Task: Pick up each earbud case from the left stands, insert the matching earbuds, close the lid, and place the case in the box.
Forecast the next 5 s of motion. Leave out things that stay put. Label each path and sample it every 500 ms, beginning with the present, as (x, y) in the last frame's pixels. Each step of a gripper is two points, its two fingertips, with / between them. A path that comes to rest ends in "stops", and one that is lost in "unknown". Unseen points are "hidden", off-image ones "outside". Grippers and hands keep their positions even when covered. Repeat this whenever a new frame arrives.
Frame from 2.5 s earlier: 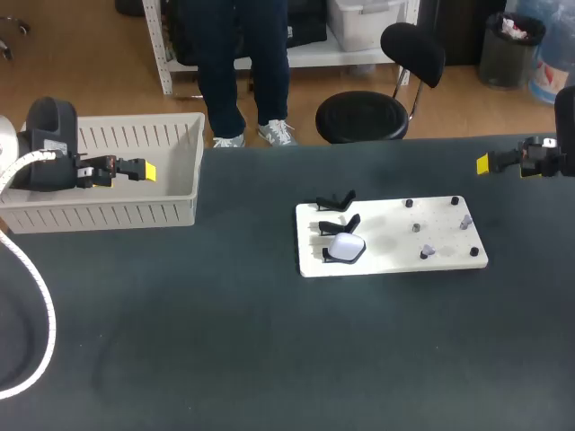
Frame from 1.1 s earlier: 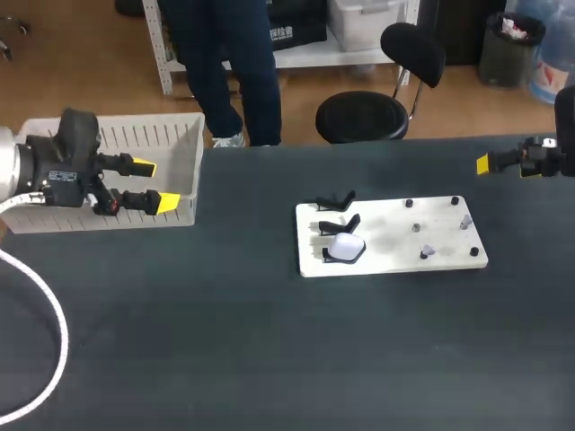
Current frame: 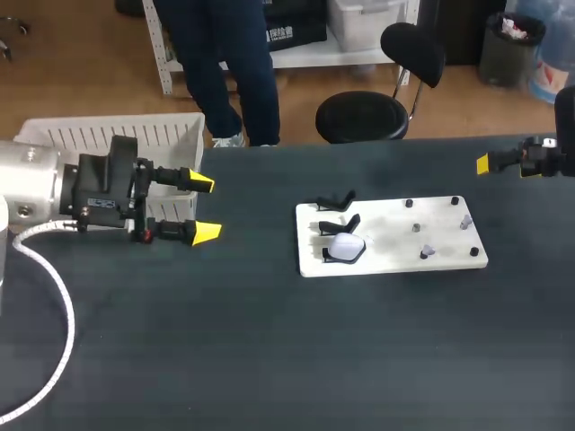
lavender earbud case: (346, 247) (346, 247) (346, 247) (346, 247) (346, 247) (346, 247) (346, 247) (346, 247) (346, 246) (346, 246) (345, 230)
robot's left gripper: (212, 186)/(218, 227) (226, 187)/(233, 229) (259, 207)/(265, 250) (268, 210)/(275, 252) (282, 214)/(290, 257) (311, 224)/(320, 263) (330, 228)/(338, 265) (338, 234)/(346, 263) (341, 240)/(346, 262) (343, 246)/(346, 256) (340, 234)/(342, 244)

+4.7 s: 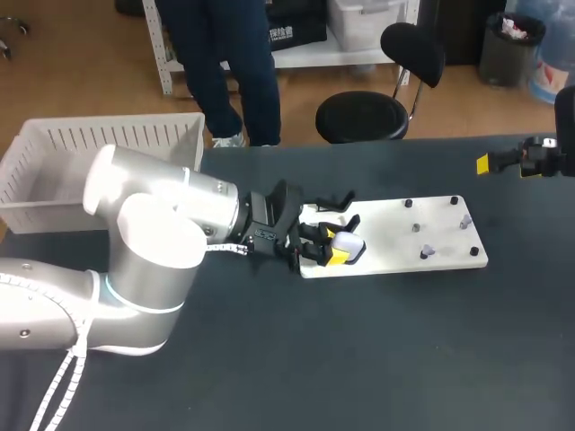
lavender earbud case: (346, 246) (344, 219) (342, 192) (357, 182) (371, 172) (383, 163) (383, 161) (373, 154) (365, 146) stops
robot's left gripper: (342, 246)/(345, 256) (335, 223)/(337, 233) (339, 192)/(341, 202) (362, 169)/(365, 180) (376, 164)/(379, 174) (381, 162)/(384, 172) (385, 165)/(387, 176) (372, 156)/(374, 166) (366, 150)/(368, 161) (371, 151)/(373, 162) (371, 150)/(374, 161)
robot's right gripper: (482, 169)/(522, 172) (482, 169)/(522, 172) (463, 171)/(503, 170) (420, 172)/(461, 166) (403, 171)/(443, 164) (399, 170)/(438, 163) (401, 161)/(439, 153) (433, 157)/(475, 145) (462, 186)/(511, 172) (474, 204)/(527, 186) (470, 222)/(523, 203)

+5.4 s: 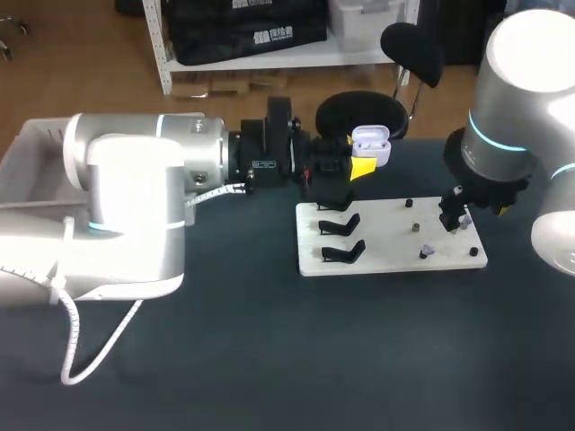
lavender earbud: (466, 221) (466, 221) (466, 221) (466, 221) (467, 220) hidden hidden hidden (459, 159) (445, 154) (425, 139)
robot's right gripper: (455, 230)/(498, 212) (463, 231)/(486, 219) (463, 229)/(483, 219) (464, 228)/(478, 221) (464, 227)/(474, 222) (470, 217)/(479, 213) (478, 193)/(488, 190) (472, 173)/(484, 170) (460, 163)/(472, 163) (441, 159)/(454, 161) (421, 142)/(433, 145)

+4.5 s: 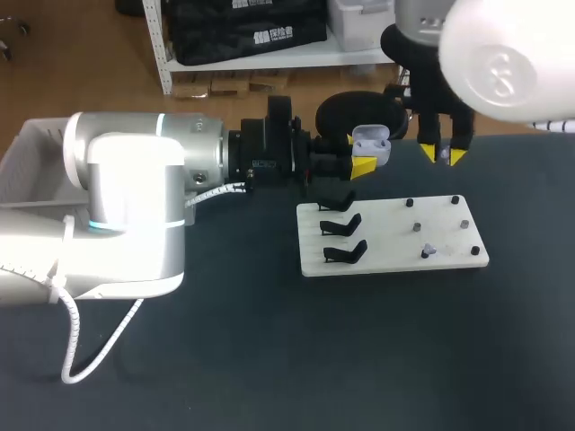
lavender earbud: (445, 154) (425, 139) (389, 128) (382, 131) (378, 134) (378, 136) (378, 138) stops
robot's right gripper: (441, 159)/(454, 161) (421, 142)/(433, 145) (388, 130)/(400, 133) (376, 134)/(388, 137) (376, 136)/(388, 138) (376, 139)/(387, 142) (376, 143)/(387, 145) (377, 142)/(389, 144) stops

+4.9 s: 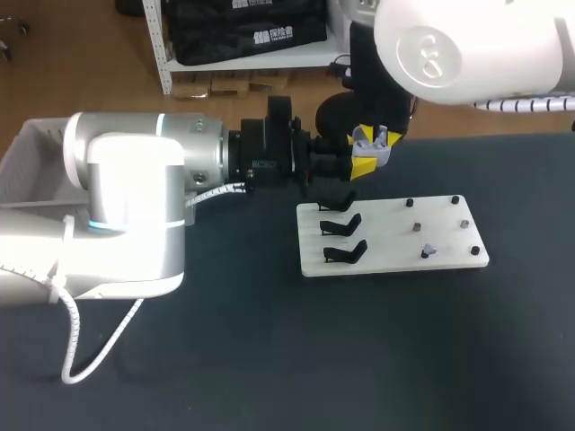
robot's right gripper: (380, 141)/(391, 144) (378, 142)/(390, 145) (379, 147)/(390, 150) (371, 142)/(396, 148) (366, 132)/(402, 139) (376, 159)/(448, 170) (383, 165)/(453, 177) (414, 219)/(479, 234) (413, 248)/(472, 259) (401, 251)/(455, 259) (409, 245)/(448, 253)

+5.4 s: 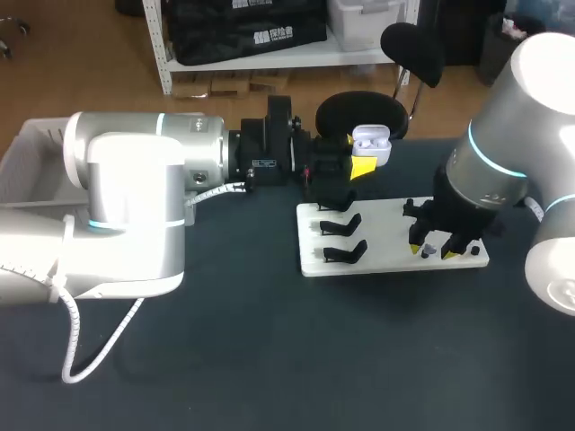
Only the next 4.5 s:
lavender earbud: (429, 250) (429, 250) (429, 250) (429, 250) hidden hidden hidden hidden hidden (367, 137)
robot's right gripper: (419, 251)/(444, 256) (423, 257)/(445, 261) (425, 257)/(442, 260) (425, 257)/(439, 259) (426, 257)/(435, 258) (430, 249)/(440, 250) (436, 233)/(447, 233) (417, 195)/(429, 194) (380, 148)/(392, 146) (370, 139)/(380, 136)

